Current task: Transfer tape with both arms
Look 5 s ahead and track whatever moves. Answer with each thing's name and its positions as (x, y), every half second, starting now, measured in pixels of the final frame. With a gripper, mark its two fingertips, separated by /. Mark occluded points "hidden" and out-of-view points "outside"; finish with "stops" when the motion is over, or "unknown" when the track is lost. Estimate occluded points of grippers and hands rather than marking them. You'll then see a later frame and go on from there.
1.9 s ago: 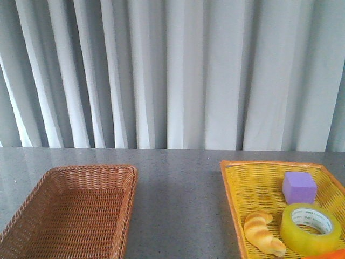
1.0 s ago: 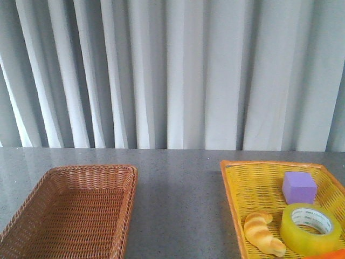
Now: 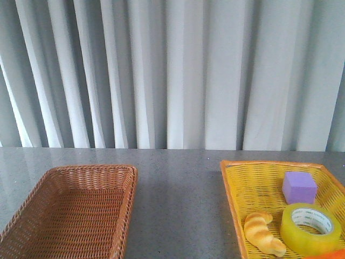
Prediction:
yellow tape roll: (310, 229) (310, 229) (310, 229) (310, 229) (310, 229) (310, 229) (310, 229) (310, 229) (310, 229) (310, 229) (314, 212)
robot's right gripper: outside outside outside outside outside outside (342, 245)/outside (301, 219)/(329, 216) (284, 225)/(308, 220) (283, 234)/(296, 232) (287, 223)/(296, 221)

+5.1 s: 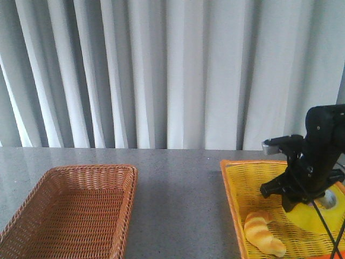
yellow tape roll: (315, 207) (266, 177) (190, 210) (182, 226) stops
robot's left gripper: outside outside outside outside outside outside outside outside (14, 225)/(45, 241) (117, 197)/(140, 216) (158, 193)/(178, 208)
robot's right gripper: (287, 210)/(296, 208) (239, 179)/(247, 177) (167, 219)/(174, 213) (163, 239)/(173, 229) (170, 189)/(186, 179) (254, 206)/(273, 200) outside outside stops

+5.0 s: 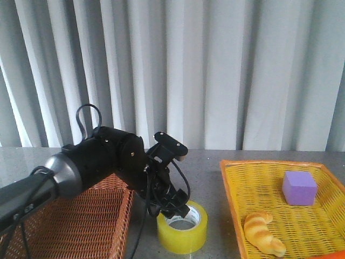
yellow tape roll: (182, 227) (182, 227) (182, 226) (179, 213) (160, 174) (132, 190) (105, 206) (82, 219) (82, 220) stops
robot's left gripper: (159, 194)/(178, 209) (169, 208)/(184, 221) (169, 215)/(179, 222) (168, 201)/(175, 206) (137, 148)/(144, 152) (75, 159)/(83, 162) (60, 200)/(68, 202) (64, 209)/(76, 213) (36, 169)/(59, 175) outside outside

